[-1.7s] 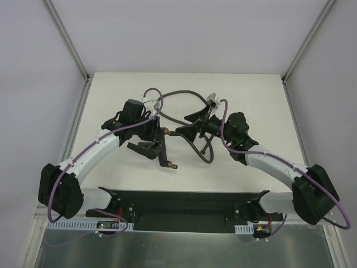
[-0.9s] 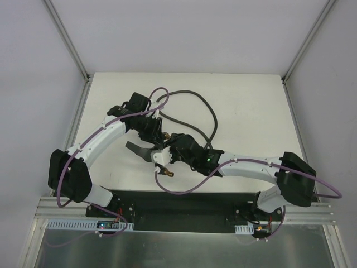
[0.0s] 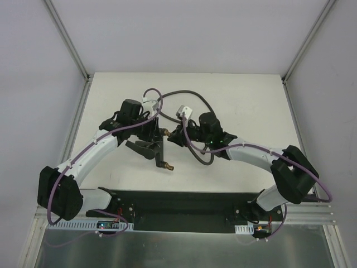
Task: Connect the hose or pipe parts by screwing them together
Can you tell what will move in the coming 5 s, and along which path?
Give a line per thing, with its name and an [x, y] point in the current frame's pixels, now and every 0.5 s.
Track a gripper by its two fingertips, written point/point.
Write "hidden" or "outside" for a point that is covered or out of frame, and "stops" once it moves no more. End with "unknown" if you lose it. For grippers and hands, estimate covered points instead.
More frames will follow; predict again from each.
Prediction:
dark gray faucet with brass fittings: [153, 149] [154, 149] [155, 149] [155, 152] [154, 152] [158, 153] [163, 157] [163, 155] [162, 152] [162, 150] [158, 153]
robot's left gripper: [158, 137]/[162, 138] [156, 133]/[160, 135] [156, 137]/[160, 138] [158, 140]/[162, 141] [157, 142]/[161, 143] [161, 131]/[161, 131] [160, 126]/[165, 128] [158, 136]/[165, 137] [163, 142]/[171, 143] [169, 140]/[173, 141] [167, 141]/[171, 142]
robot's right gripper: [168, 138]/[170, 135] [170, 131]/[172, 131] [171, 140]/[180, 121] [176, 146]/[174, 133] [170, 138]/[169, 136] [170, 134]/[171, 132] [171, 137]/[172, 135] [175, 136]/[177, 136] [176, 134]/[178, 134] [178, 133]/[179, 133] [179, 126]/[184, 128]

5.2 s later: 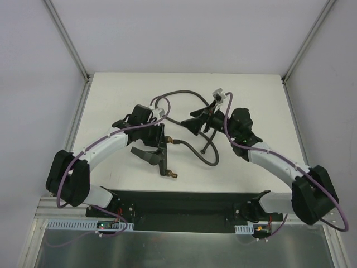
dark gray faucet with brass fittings: [156, 156] [155, 154] [153, 152] [151, 151] [154, 152] [153, 152] [153, 151] [152, 152] [150, 150] [149, 149] [150, 147]
robot's left gripper: [162, 145]/[166, 146] [161, 143]/[165, 144] [160, 146]/[164, 146] [159, 142]/[163, 142] [160, 139]/[164, 141] [159, 139]/[163, 141] [159, 139]/[163, 140] [158, 142]/[163, 142] [157, 136]/[162, 137] [157, 138]/[161, 140] [155, 135]/[159, 137]
robot's right gripper: [181, 122]/[190, 114] [175, 150]/[175, 138] [173, 143]/[173, 140] [172, 140]/[173, 139] [169, 135]/[169, 135] [172, 133]/[179, 123] [175, 150]/[175, 133] [172, 135]/[172, 134] [171, 136]/[171, 133] [168, 140]/[169, 136] [165, 137]/[166, 135]

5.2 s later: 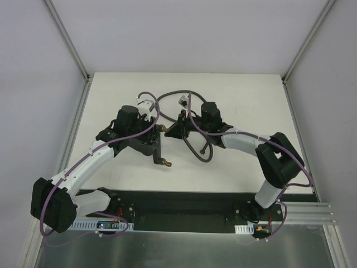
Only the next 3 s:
dark gray faucet with brass fittings: [151, 146] [142, 150] [132, 149] [128, 148] stops
robot's left gripper: [154, 132]/[159, 134] [148, 138]/[152, 140] [132, 138]/[137, 138] [128, 138]/[136, 138] [130, 116]/[149, 117] [145, 126]/[158, 129] [145, 123]/[157, 128]
robot's right gripper: [165, 134]/[166, 132] [172, 140]/[177, 132] [188, 139]/[202, 133] [210, 137]/[229, 135] [220, 136]/[240, 134] [224, 134]/[244, 132] [223, 135]/[242, 133]

